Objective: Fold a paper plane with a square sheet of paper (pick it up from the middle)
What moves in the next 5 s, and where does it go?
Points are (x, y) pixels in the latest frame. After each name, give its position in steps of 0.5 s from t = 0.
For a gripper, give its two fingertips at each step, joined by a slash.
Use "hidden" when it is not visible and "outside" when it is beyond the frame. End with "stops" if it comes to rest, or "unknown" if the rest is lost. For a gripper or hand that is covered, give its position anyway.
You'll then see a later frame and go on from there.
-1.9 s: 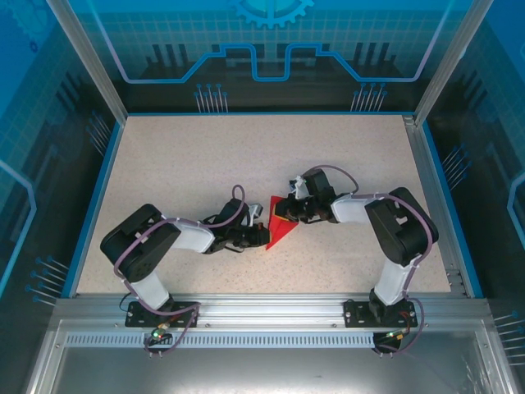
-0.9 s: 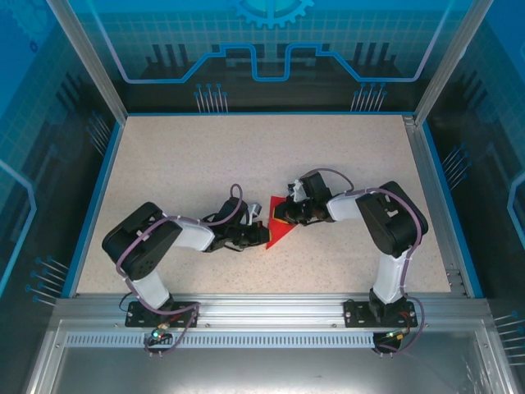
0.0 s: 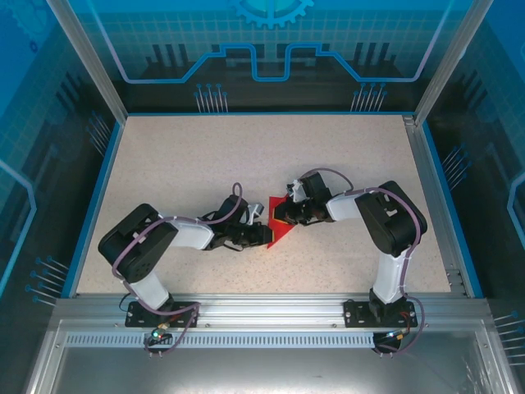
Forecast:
robot's left gripper: (270, 240)/(274, 239) (269, 240)/(273, 240) (268, 238)/(273, 237) (271, 237)/(271, 237) (271, 242)/(272, 242) (271, 245)/(273, 245) (271, 247)/(271, 247) (265, 254)/(268, 253) (274, 237)/(275, 236) (277, 240)/(278, 239) (274, 247)/(276, 246)

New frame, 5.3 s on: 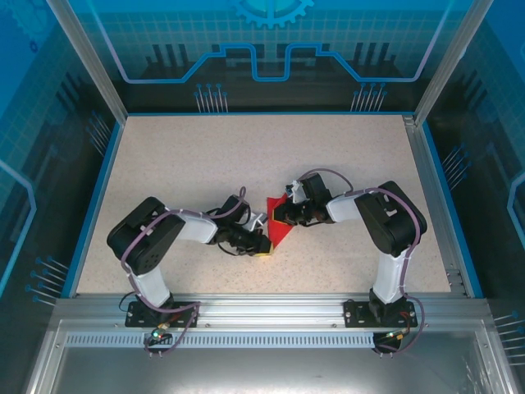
robot's left gripper: (271, 254)/(272, 253) (264, 249)/(266, 249) (274, 235)/(277, 234) (273, 234)/(274, 234) (273, 234)/(273, 234) (273, 235)/(273, 235) stops
robot's right gripper: (273, 219)/(274, 219) (273, 219)/(274, 219) (274, 218)/(275, 218) (274, 218)/(275, 219) (277, 211)/(277, 211) (276, 220)/(276, 220) (286, 203)/(286, 203) (295, 190)/(295, 190) (280, 200)/(280, 200) (281, 213)/(281, 213) (294, 191)/(294, 191)

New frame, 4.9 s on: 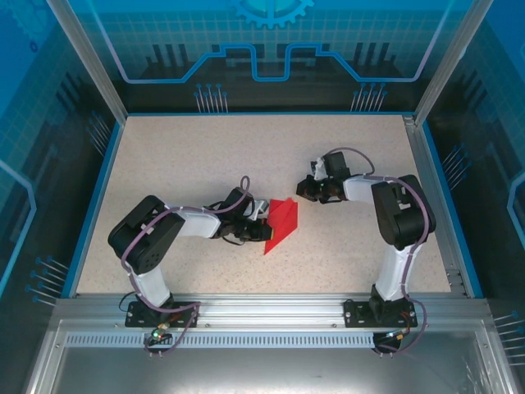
robot's left gripper: (271, 238)/(271, 238) (271, 238)/(271, 238) (263, 240)/(266, 240) (273, 229)/(275, 228) (272, 239)/(274, 238) (259, 250)/(262, 249) (271, 241)/(274, 240) (266, 253)/(268, 252) (253, 256)/(257, 255) (262, 230)/(270, 228) (265, 228)/(271, 227)
robot's right gripper: (296, 192)/(296, 193) (276, 211)/(276, 211) (277, 221)/(277, 221) (277, 221)/(277, 221) (277, 221)/(277, 221) (277, 221)/(277, 221) (277, 221)/(277, 221) (277, 221)/(277, 221) (277, 220)/(277, 221) (279, 212)/(282, 212) (293, 227)/(301, 230)

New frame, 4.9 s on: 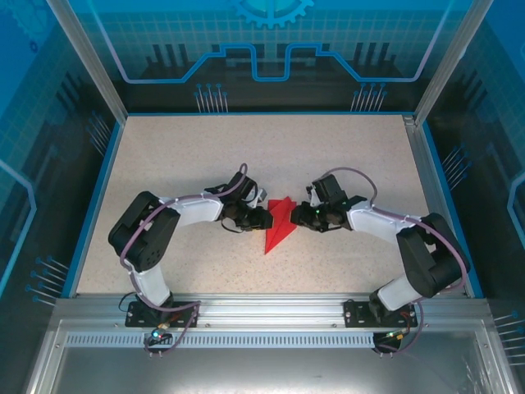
red folded paper: (279, 222) (279, 222) (279, 222) (277, 219) (274, 216) (274, 216) (273, 216) (273, 216) (272, 215) (294, 208) (273, 222)
robot's left gripper: (264, 228)/(271, 227) (265, 229)/(271, 228) (265, 229)/(270, 229) (264, 226)/(269, 226) (262, 225)/(267, 224) (261, 227)/(265, 226) (260, 226)/(264, 226) (260, 227)/(264, 226) (255, 224)/(260, 223) (228, 212)/(236, 210) (203, 218)/(213, 213)
robot's right gripper: (292, 220)/(299, 222) (283, 230)/(292, 235) (281, 230)/(288, 235) (277, 222)/(286, 229) (272, 216)/(281, 222) (272, 219)/(282, 225) (272, 217)/(280, 222) (268, 218)/(275, 221) (272, 219)/(273, 219) (295, 197)/(297, 197) (271, 223)/(275, 220)

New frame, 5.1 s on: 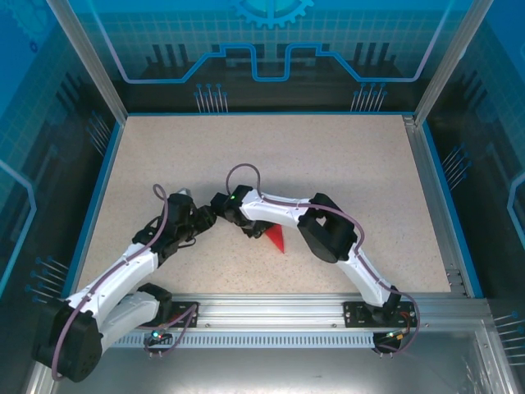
robot's left gripper: (201, 219)/(211, 214) (207, 221)/(218, 215) (227, 223)/(238, 217) (234, 223)/(245, 216) (237, 224)/(248, 217) (244, 227)/(254, 221) (248, 227)/(256, 222) (254, 224)/(257, 222) (255, 218)/(255, 218) stops
robot's right gripper: (265, 229)/(272, 223) (259, 221)/(276, 218) (265, 224)/(268, 224) (264, 232)/(266, 232) (271, 236)/(273, 236) (271, 235)/(273, 236) (271, 235)/(273, 236) (271, 235)/(273, 236) (277, 221)/(286, 220) (260, 243)/(271, 235) (264, 245)/(273, 238)

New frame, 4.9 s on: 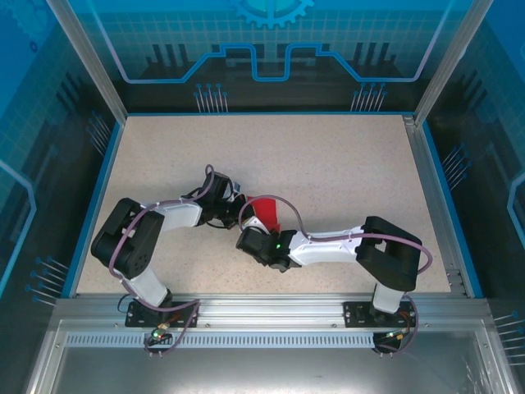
robot's left gripper: (255, 216)/(255, 216) (255, 216)/(255, 216) (250, 219)/(257, 213) (250, 216)/(258, 209) (254, 214)/(255, 213) (254, 214)/(254, 214) (252, 215)/(255, 212) (239, 206)/(247, 201) (238, 216)/(245, 211) (249, 217)/(256, 213) (266, 219)/(272, 216)
robot's right gripper: (262, 246)/(271, 237) (267, 241)/(271, 238) (272, 242)/(273, 242) (274, 241)/(274, 240) (273, 241)/(275, 240) (274, 242)/(278, 238) (275, 240)/(275, 240) (277, 238)/(277, 238) (275, 239)/(275, 239) (274, 237)/(274, 237) (276, 234)/(276, 234)

